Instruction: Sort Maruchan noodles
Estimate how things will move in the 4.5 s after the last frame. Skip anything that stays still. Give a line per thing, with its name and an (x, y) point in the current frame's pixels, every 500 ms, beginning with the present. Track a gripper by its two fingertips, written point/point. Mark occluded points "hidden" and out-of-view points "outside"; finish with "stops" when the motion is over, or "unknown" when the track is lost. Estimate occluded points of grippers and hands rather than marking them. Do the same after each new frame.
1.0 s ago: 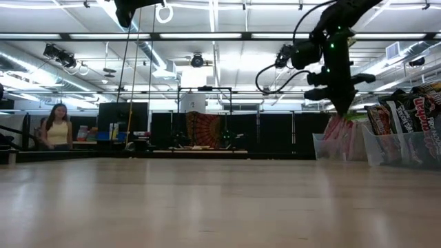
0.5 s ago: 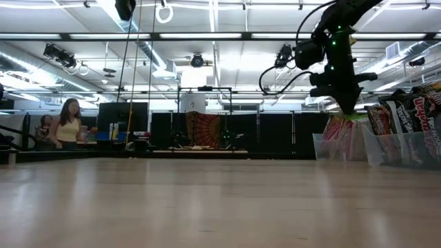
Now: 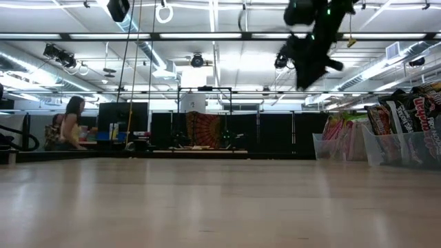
robot's left gripper: outside outside (153, 12)/(152, 8) outside (117, 6)/(115, 3) (99, 43)/(96, 40) (100, 48)/(97, 45) stops
robot's right gripper: (300, 94)/(306, 94) (261, 2)/(261, 3) outside outside outside (389, 3)/(384, 6) stops

